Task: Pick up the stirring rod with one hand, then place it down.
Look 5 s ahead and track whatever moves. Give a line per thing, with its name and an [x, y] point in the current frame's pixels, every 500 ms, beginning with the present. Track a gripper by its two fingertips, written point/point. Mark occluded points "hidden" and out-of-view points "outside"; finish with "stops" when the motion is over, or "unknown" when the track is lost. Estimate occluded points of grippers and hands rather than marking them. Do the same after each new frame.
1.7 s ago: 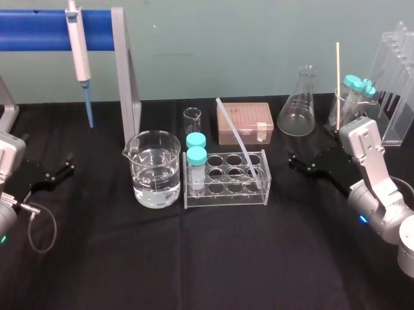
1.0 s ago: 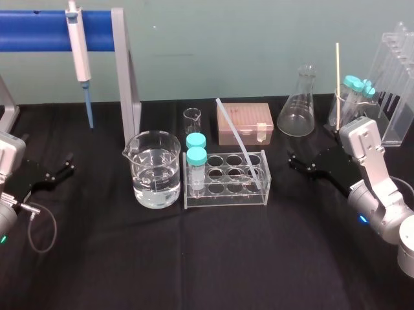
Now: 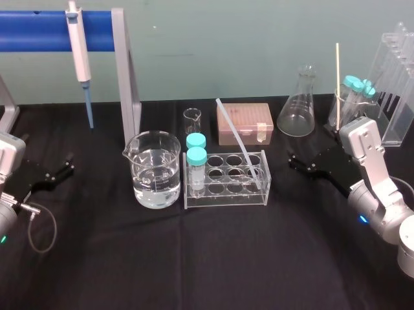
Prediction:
robot's right gripper: [288, 147]/[323, 127] [288, 147]/[323, 127] [288, 147]/[323, 127] [277, 134]/[311, 113] [245, 127]/[274, 101] [224, 126]/[249, 99] [213, 121]/[235, 95] [205, 127]/[226, 102] [206, 128]/[227, 103] [206, 127]/[226, 102] [210, 122]/[222, 107]

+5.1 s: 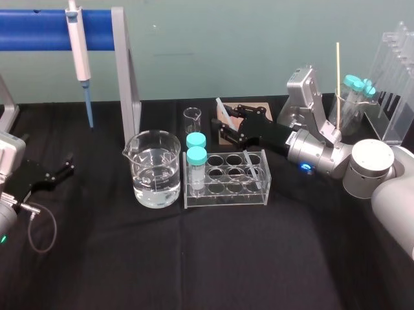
translucent white stirring rod: [240, 143] [241, 141] [243, 134] [244, 111] [251, 95] [265, 101] [273, 105] stops
robot's right gripper: [211, 120]/[221, 109] [217, 116]/[219, 114] [218, 111]/[220, 108] [219, 83]/[221, 80] [235, 55]/[238, 52] [257, 63]/[261, 61] [263, 73]/[266, 71] stops

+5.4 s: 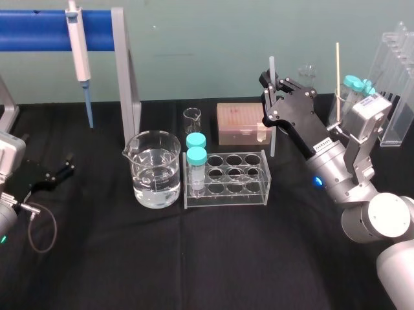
translucent white stirring rod: [273, 107] [273, 107] [273, 107] [273, 107] [268, 107] [262, 107] [255, 109] [250, 114] [250, 122] [250, 129] [250, 132]
robot's right gripper: [262, 72]/[266, 71] [262, 72]/[266, 71] [262, 73]/[266, 71] [262, 72]/[266, 71] [258, 71]/[261, 70] [251, 72]/[254, 70] [242, 76]/[245, 74] [238, 82]/[240, 80] [237, 90]/[239, 88] [236, 99]/[239, 97] [236, 102]/[238, 100]

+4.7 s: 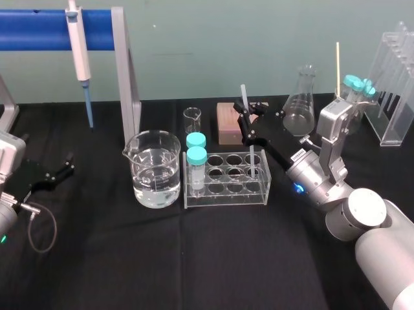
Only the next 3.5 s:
translucent white stirring rod: [250, 131] [250, 132] [249, 133] [243, 136] [240, 143] stops
robot's right gripper: [236, 100]/[238, 99] [236, 102]/[239, 101] [236, 102]/[239, 100] [228, 104]/[243, 95] [222, 109]/[250, 91] [221, 110]/[251, 91] [243, 82]/[279, 67] [267, 91]/[304, 82]

